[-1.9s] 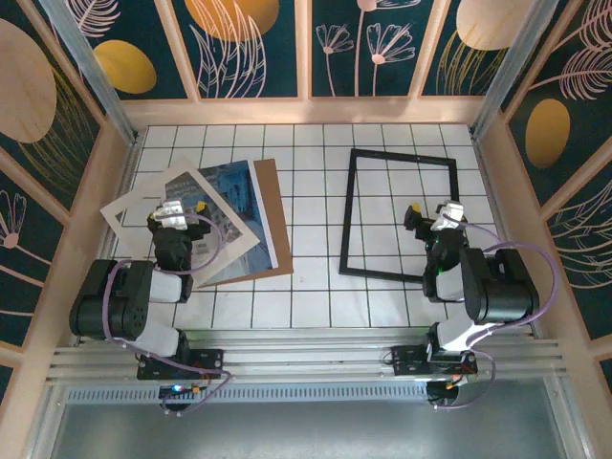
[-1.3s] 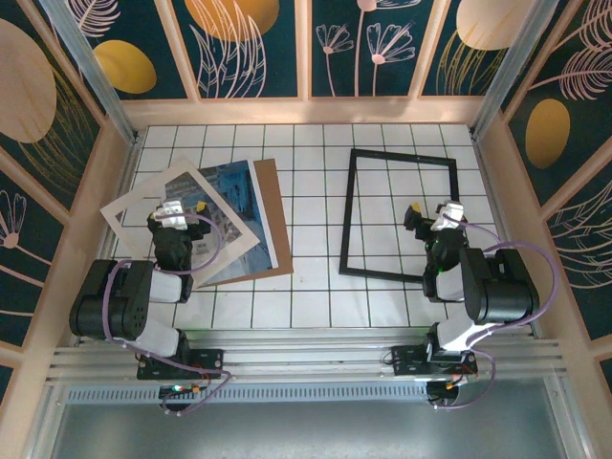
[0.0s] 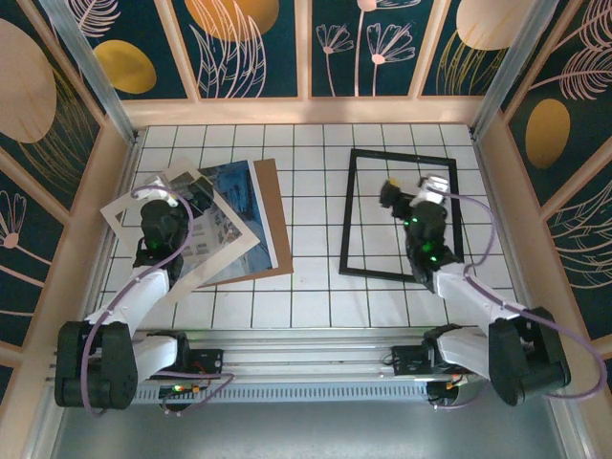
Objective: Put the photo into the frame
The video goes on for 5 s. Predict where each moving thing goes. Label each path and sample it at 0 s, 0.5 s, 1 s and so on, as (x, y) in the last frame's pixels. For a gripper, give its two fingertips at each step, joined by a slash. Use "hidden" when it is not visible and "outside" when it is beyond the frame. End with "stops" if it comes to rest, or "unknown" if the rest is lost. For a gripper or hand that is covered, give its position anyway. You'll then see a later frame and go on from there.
black picture frame: (403, 216) (403, 216) (402, 216) (397, 218) (376, 224) stops
white mat border: (178, 228) (178, 228) (178, 228) (178, 228) (178, 228) (178, 228) (182, 227) (204, 227) (209, 228) stops
clear plastic sheet: (193, 229) (193, 229) (193, 229) (193, 229) (193, 229) (193, 229) (196, 229) (209, 229) stops
robot's left gripper: (174, 191)/(201, 178) (214, 206)/(239, 197) (213, 212)/(239, 202) (212, 214)/(239, 205) (209, 217)/(236, 207) (194, 217)/(222, 202) (209, 210)/(235, 199) (245, 211)/(270, 208) (160, 213)/(185, 195) (148, 230)/(171, 210) (157, 229)/(179, 208)
robot's right gripper: (395, 180)/(427, 189) (342, 208)/(365, 210) (338, 216)/(356, 217) (341, 218)/(349, 219) (315, 232)/(323, 233) (305, 218)/(327, 218) (318, 224)/(339, 223) (318, 215)/(338, 215) (272, 209)/(292, 206) (262, 207)/(279, 204) (257, 206)/(272, 206)

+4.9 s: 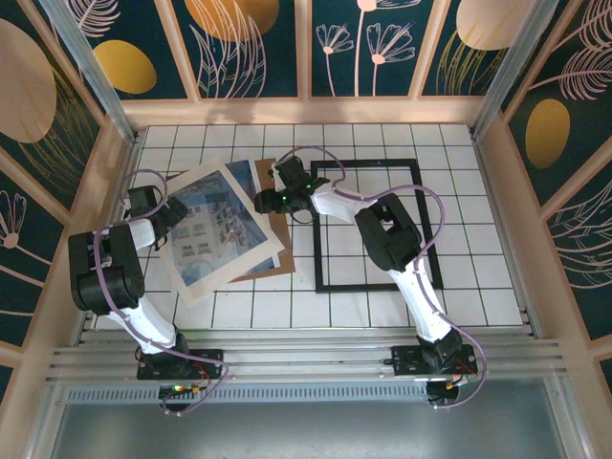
white mat border: (208, 228) (217, 224) (231, 221) (234, 219) stops
clear plastic sheet: (211, 229) (216, 227) (223, 225) (225, 224) (226, 224) (227, 224) (229, 223) (230, 223) (231, 222) (232, 222) (273, 219)
robot's left gripper: (155, 230)/(178, 210) (166, 221)/(186, 202) (178, 215)/(197, 196) (175, 222)/(196, 204) (184, 223)/(205, 207) (189, 219)/(208, 205) (189, 218)/(208, 204) (190, 217)/(209, 203) (190, 217)/(209, 203) (189, 216)/(209, 201) (180, 186)/(198, 170)
robot's right gripper: (258, 207)/(274, 206) (255, 207)/(270, 209) (273, 201)/(289, 202) (280, 195)/(299, 196) (278, 195)/(298, 196) (276, 196)/(294, 197) (272, 197)/(289, 200) (273, 197)/(288, 200) (274, 198)/(278, 199) (275, 201)/(275, 201) (324, 186)/(324, 186)

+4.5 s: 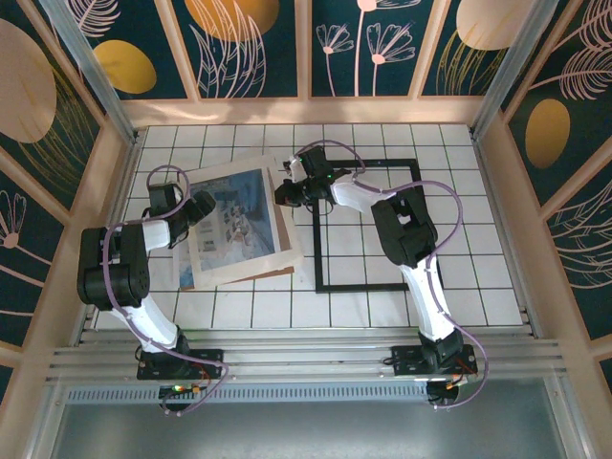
clear plastic sheet: (232, 222) (273, 219) (313, 216) (346, 214) stops
robot's left gripper: (189, 216)/(209, 201) (180, 186)/(198, 170) (208, 199)/(227, 185) (234, 207)/(255, 197) (237, 209)/(259, 200) stops
robot's right gripper: (275, 201)/(275, 201) (321, 186)/(322, 186) (377, 202)/(377, 202) (392, 210)/(393, 210) stops

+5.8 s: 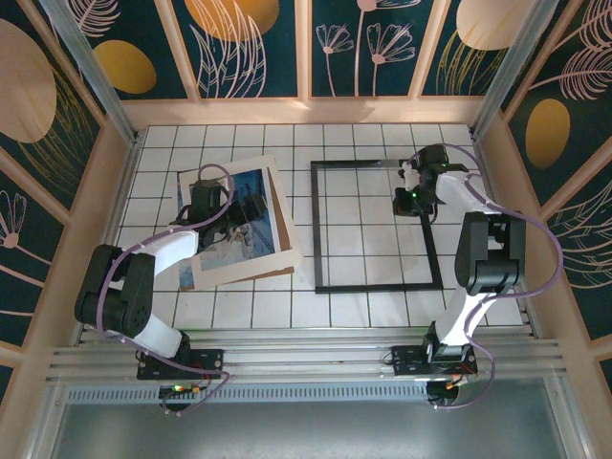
clear plastic sheet: (351, 213) (354, 214) (357, 216) (357, 217) (356, 218) (352, 212) (339, 194) (329, 188) (341, 215) (348, 223) (349, 223)
robot's left gripper: (240, 212)/(262, 203) (241, 212)/(263, 203) (241, 212)/(263, 203) (242, 212)/(264, 203) (242, 212)/(264, 203) (243, 212)/(265, 203) (241, 211)/(263, 201) (211, 203)/(238, 190) (212, 205)/(239, 192) (217, 209)/(244, 197) (220, 211)/(246, 199)
robot's right gripper: (396, 212)/(396, 212) (404, 211)/(404, 211) (403, 214)/(404, 214) (402, 214)/(403, 214) (400, 214)/(400, 214) (399, 201)/(399, 201) (375, 177)/(375, 177) (348, 161)/(348, 161) (377, 205)/(377, 205) (387, 217)/(387, 218) (389, 219)/(389, 219)

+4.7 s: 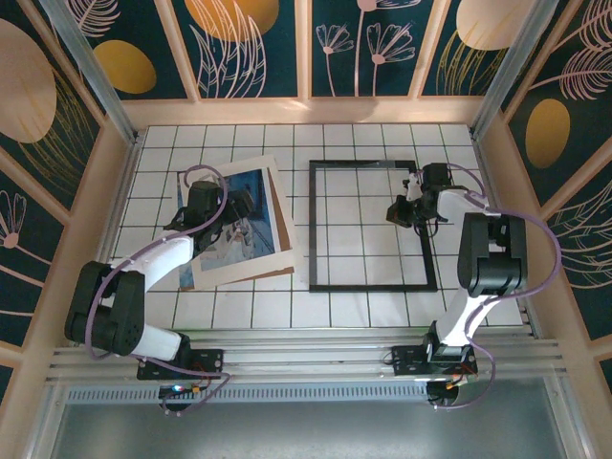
clear plastic sheet: (348, 223) (350, 223) (353, 224) (360, 224) (362, 223) stops
robot's left gripper: (219, 210)/(245, 198) (221, 210)/(247, 199) (221, 210)/(248, 199) (221, 210)/(248, 199) (222, 210)/(248, 199) (222, 211)/(248, 200) (222, 211)/(249, 200) (222, 211)/(249, 200) (223, 211)/(249, 200) (223, 211)/(250, 200) (203, 210)/(231, 198)
robot's right gripper: (387, 218)/(388, 219) (389, 219)/(390, 220) (392, 220)/(393, 220) (400, 220)/(400, 220) (403, 219)/(403, 219) (405, 218)/(405, 218) (406, 218)/(406, 218) (406, 218)/(406, 218) (399, 214)/(411, 219) (403, 211)/(424, 219) (318, 201)/(345, 197)

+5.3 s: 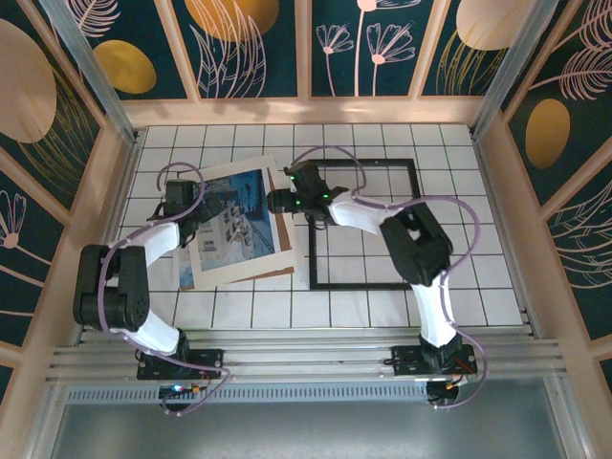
white mat border: (238, 220) (238, 220) (238, 216) (239, 215) (239, 214) (239, 212) (238, 202) (241, 196) (244, 189) (270, 164) (353, 180)
robot's left gripper: (183, 218)/(211, 202) (183, 222)/(209, 209) (187, 220)/(211, 207) (192, 219)/(215, 205) (193, 220)/(216, 206) (189, 224)/(213, 209) (180, 206)/(206, 190) (196, 194)/(207, 185) (206, 182)/(207, 181) (239, 152)/(240, 152) (321, 156)/(321, 156)
robot's right gripper: (274, 200)/(297, 197) (270, 205)/(292, 204) (269, 202)/(287, 204) (272, 203)/(286, 204) (277, 204)/(283, 203) (280, 199)/(280, 199) (281, 196)/(281, 196) (284, 195)/(285, 195) (283, 186)/(289, 184) (305, 128)/(336, 126) (423, 89)/(455, 98)

